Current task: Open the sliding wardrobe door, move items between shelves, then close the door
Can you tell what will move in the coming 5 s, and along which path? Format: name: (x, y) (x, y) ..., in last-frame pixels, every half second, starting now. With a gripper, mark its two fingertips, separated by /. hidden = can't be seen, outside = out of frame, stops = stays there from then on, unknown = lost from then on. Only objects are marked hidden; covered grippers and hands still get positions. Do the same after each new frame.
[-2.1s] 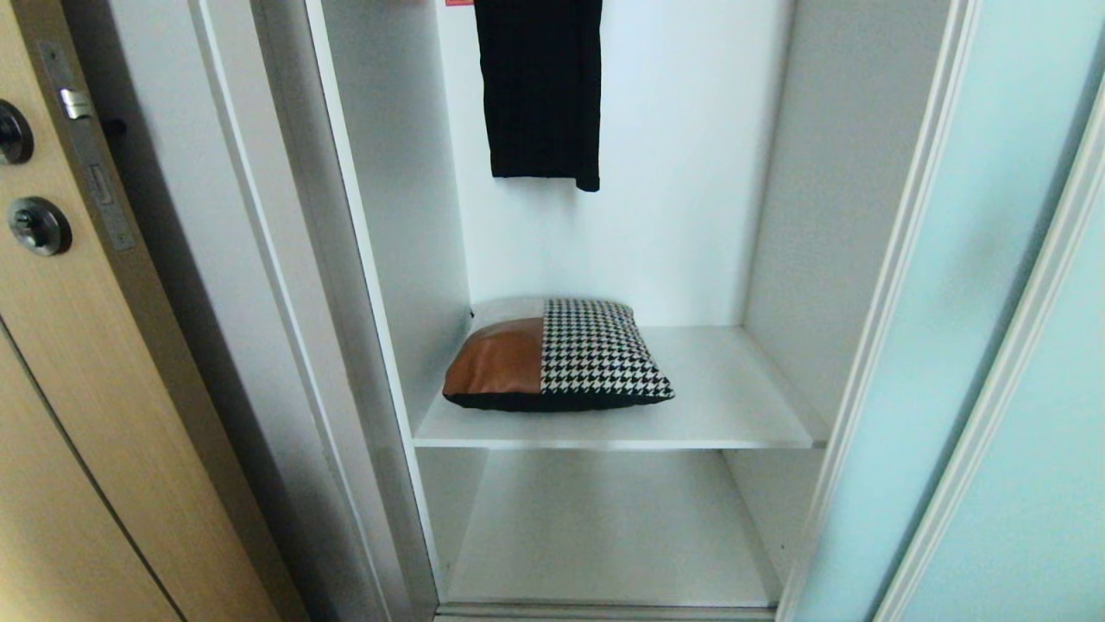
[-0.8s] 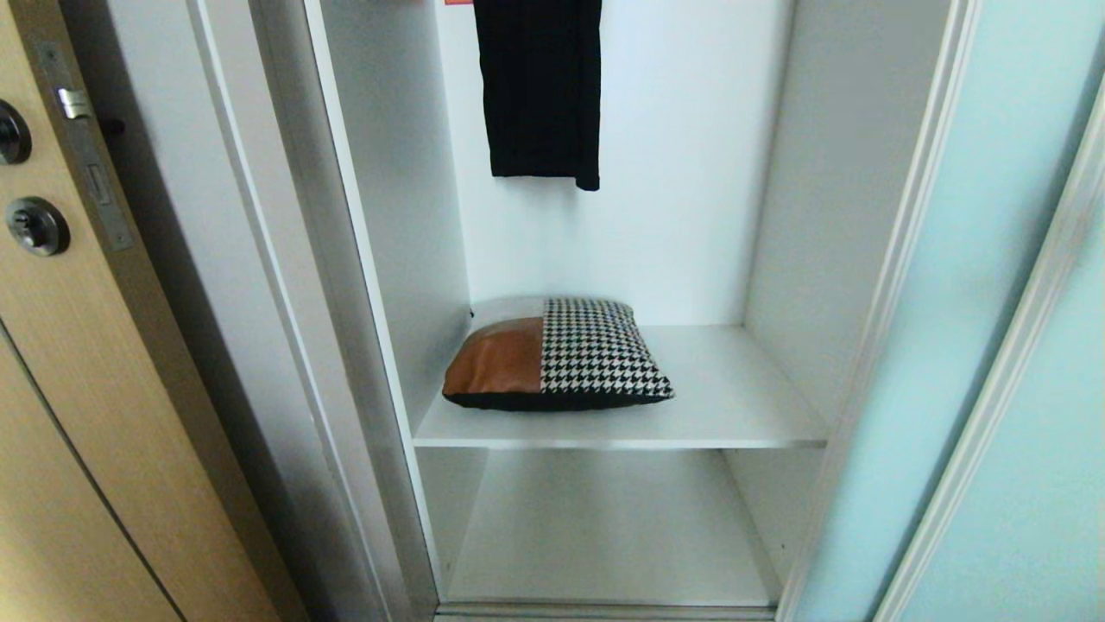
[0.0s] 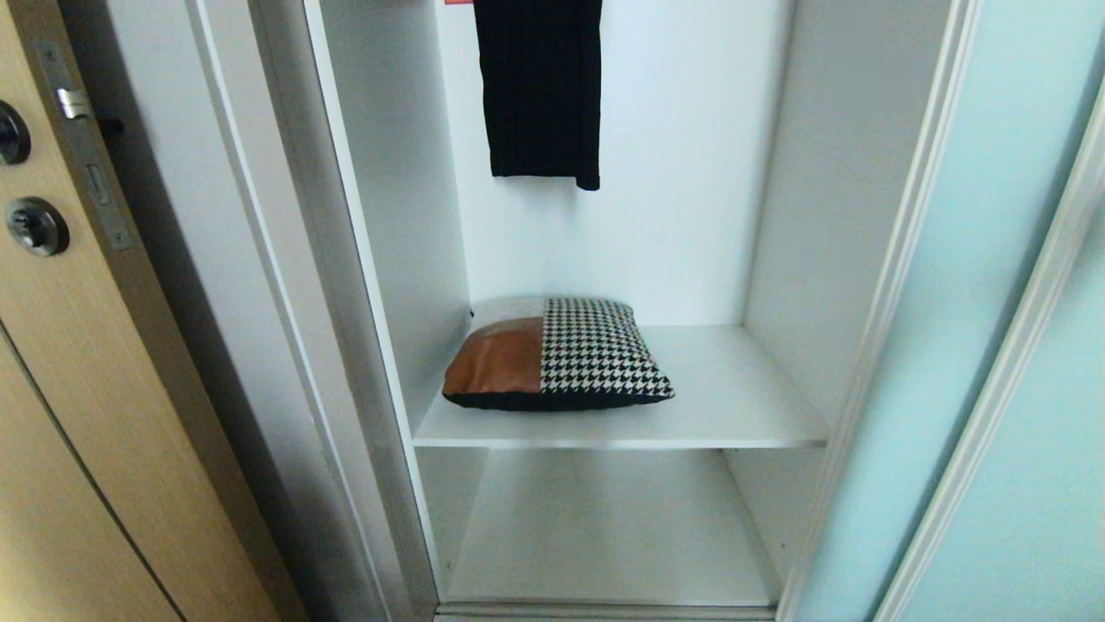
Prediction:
robot's right gripper: outside outside outside outside (1101, 254)/(1102, 254) (1082, 236)/(1084, 237) (1055, 237)/(1057, 237) (1090, 234)/(1091, 235) outside outside (1093, 237)/(1094, 237)

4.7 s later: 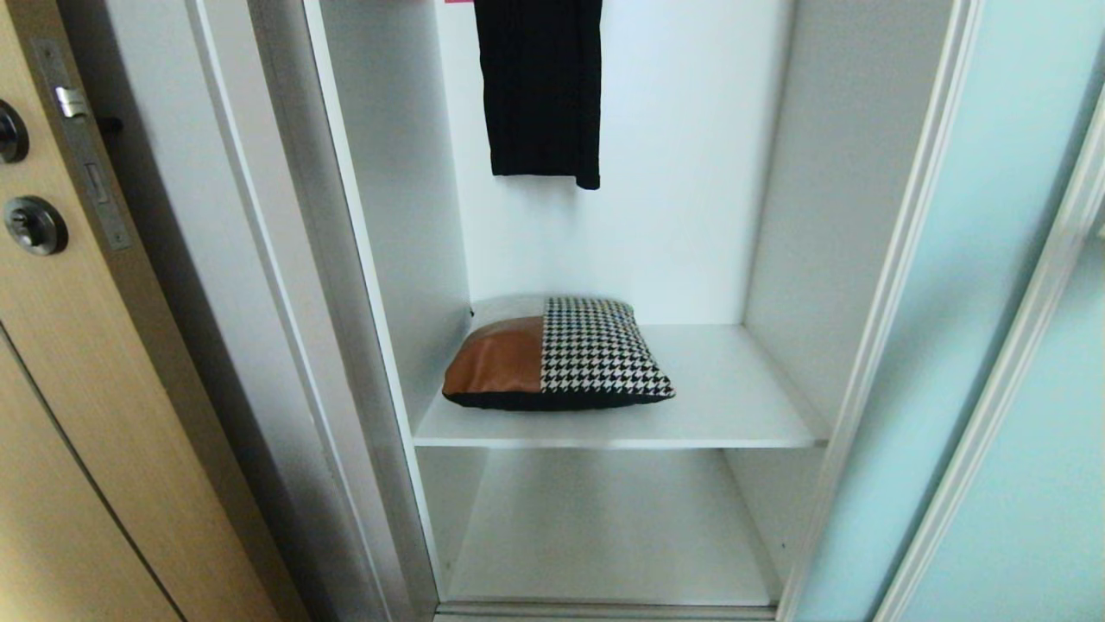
light blue sliding wardrobe door: (1029, 442) (1027, 438) (1022, 422) (1013, 387) (1000, 365) (984, 352) (972, 344) (966, 341) (958, 338) (948, 335) (917, 325)
robot's right gripper: (1099, 231)/(1100, 232) (1084, 238)/(1085, 239) (1050, 247)/(1052, 248) (999, 261)/(1000, 262) (965, 253)/(966, 253) (960, 243)/(961, 243) (932, 237)/(933, 238) (913, 237)/(915, 237) (884, 242)/(886, 242) (839, 248)/(840, 248) (772, 248)/(773, 248)

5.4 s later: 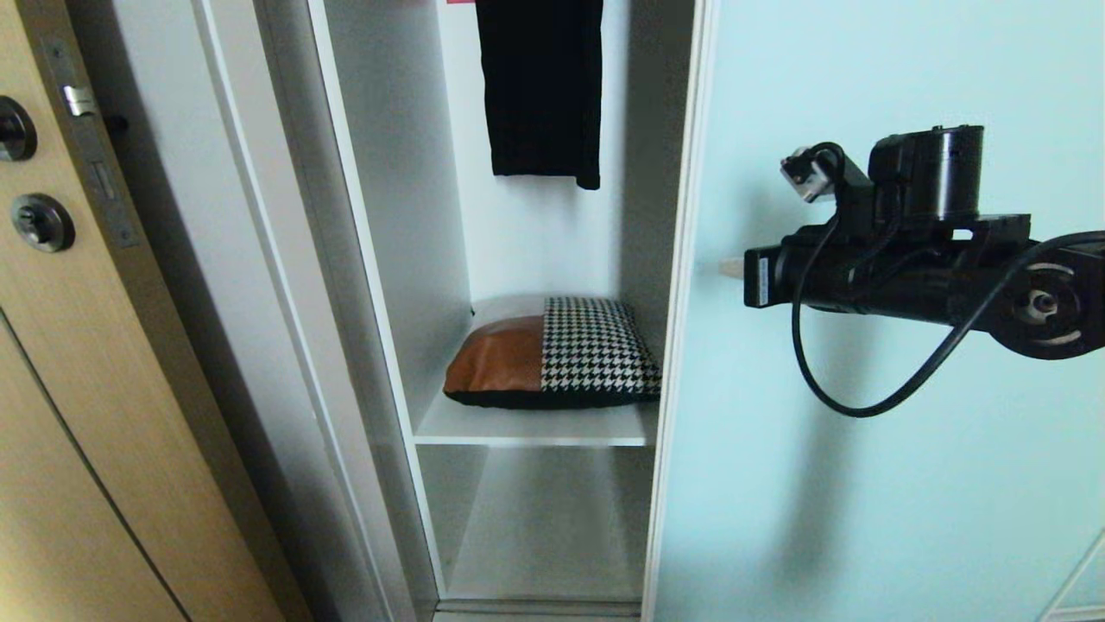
light blue sliding wardrobe door: (881, 314) (844, 308) (811, 302) (787, 297) (772, 292) stops
robot's right gripper: (727, 256)/(728, 256) (828, 205)/(830, 205) (1059, 145)/(1061, 145) outside outside outside outside outside outside outside outside

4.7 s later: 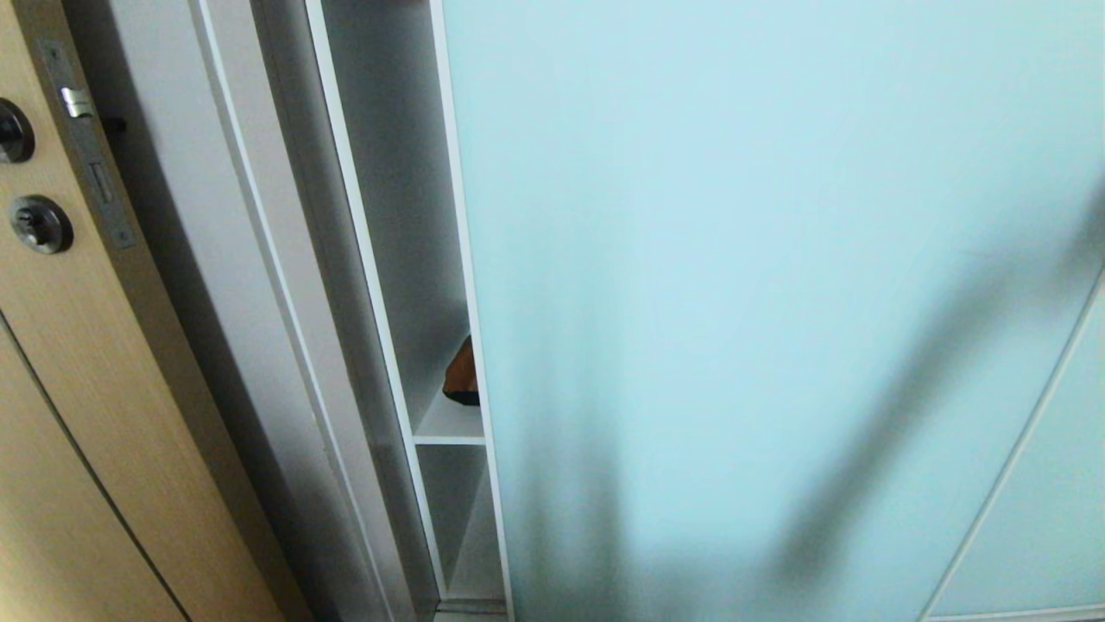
light blue sliding wardrobe door: (763, 290) (763, 290) (762, 290) (749, 288) (716, 285) (683, 282) (659, 282) stops
robot's right gripper: outside outside outside (1082, 212)/(1083, 213) (1060, 211)/(1061, 211) (1053, 206)/(1054, 207) (1040, 207)/(1042, 207) (1014, 210)/(1016, 210) (1023, 205)/(1024, 206) outside outside

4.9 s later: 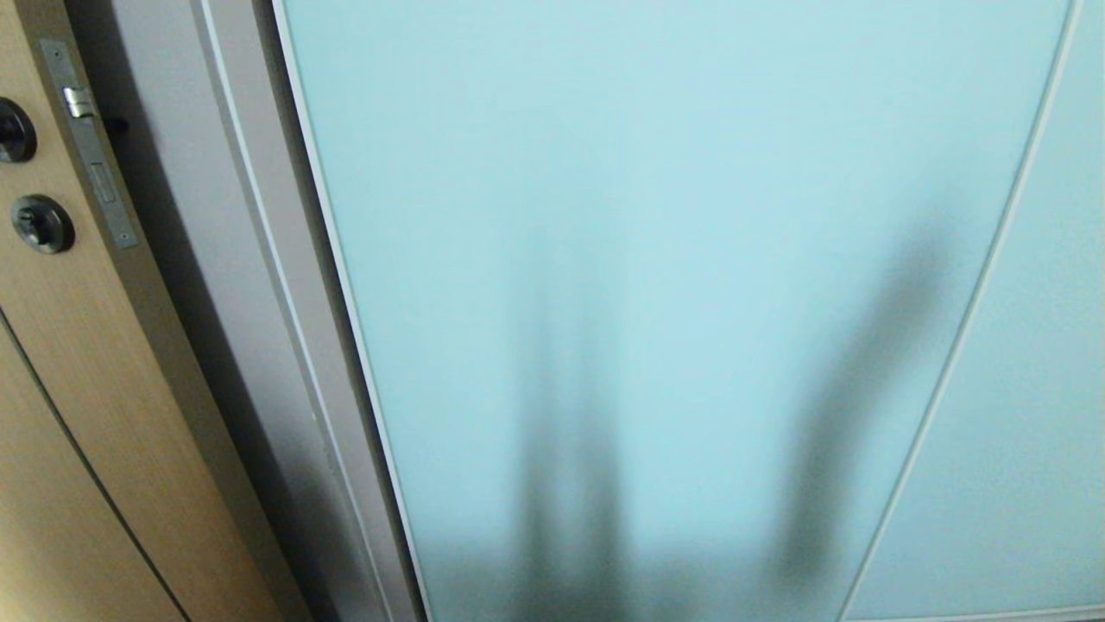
robot's left gripper: outside outside outside outside outside outside outside outside outside (71, 271)/(73, 271) (180, 295)/(182, 295)

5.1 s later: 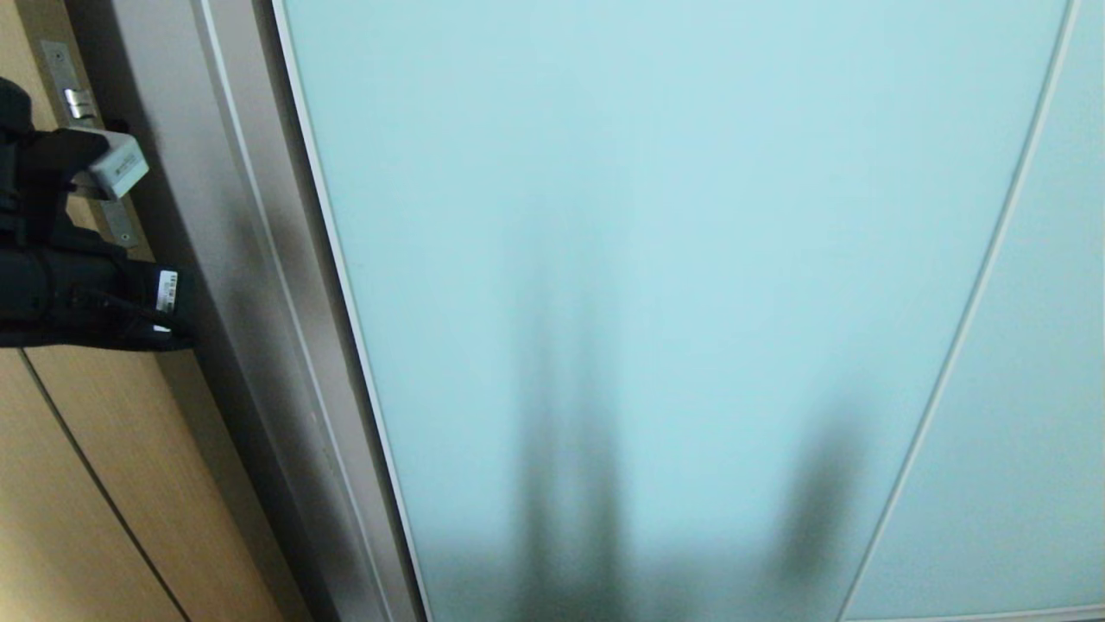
robot's left gripper: (187, 293)/(189, 293) (252, 289)/(253, 289) (275, 285)/(276, 285) (291, 284)/(292, 284) (307, 276)/(309, 276) (330, 276)/(331, 276) (338, 285)/(339, 285) (340, 284)/(341, 284) (305, 272)/(306, 272) (302, 271)/(303, 271) (318, 270)/(319, 270)

